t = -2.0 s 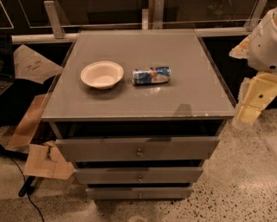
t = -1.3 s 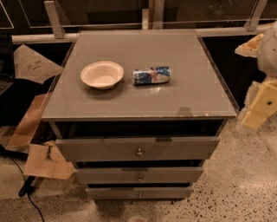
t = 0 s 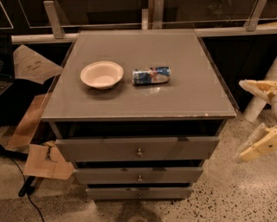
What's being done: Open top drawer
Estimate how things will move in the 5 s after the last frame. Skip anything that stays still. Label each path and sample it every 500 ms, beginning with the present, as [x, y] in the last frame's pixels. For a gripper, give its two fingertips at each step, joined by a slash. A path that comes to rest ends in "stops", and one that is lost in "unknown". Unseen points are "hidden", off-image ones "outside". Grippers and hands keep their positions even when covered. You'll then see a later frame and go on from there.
robot gripper: [240, 83]/[236, 160] [242, 80]/[238, 160] [239, 90]/[231, 169] [233, 106]/[220, 181] [227, 123]/[209, 193] [215, 126]/[199, 191] [203, 128]/[188, 189] [196, 137]/[187, 175] [190, 151]/[188, 159] [188, 153]/[187, 156] [184, 151]/[184, 154]

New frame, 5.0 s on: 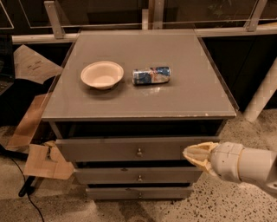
robot gripper: [184, 151]/[184, 154] [185, 142]/[184, 145] [185, 133]/[184, 136] [185, 127]/[185, 130] [183, 127]/[182, 129] [181, 126]/[180, 129] [178, 126]/[177, 129] [180, 127]/[180, 130] [182, 127]/[181, 130] [183, 129]/[182, 132] [185, 131]/[184, 134]

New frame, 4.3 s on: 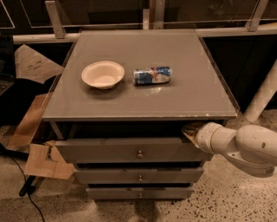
gray top drawer: [138, 144] [138, 145] [138, 146] [138, 148] [138, 150] [138, 151] [138, 152] [138, 154] [138, 156] stops
robot gripper: [183, 128]/[182, 131] [184, 130]/[183, 133] [186, 132]/[185, 135] [187, 135]/[186, 138] [187, 137]/[186, 140] [188, 140]/[187, 143] [188, 140]/[187, 144] [188, 143]/[187, 146] [188, 146]/[187, 149] [188, 149]/[188, 152] [188, 149]/[187, 152]

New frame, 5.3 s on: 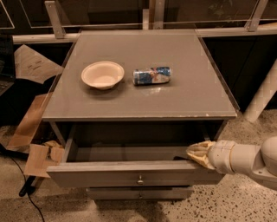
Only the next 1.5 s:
gray top drawer: [138, 158] [139, 161] [139, 165] [139, 167]
robot gripper: [187, 149]/[187, 152] [194, 140]/[186, 160] [200, 131]/[185, 168] [205, 125]/[184, 174]

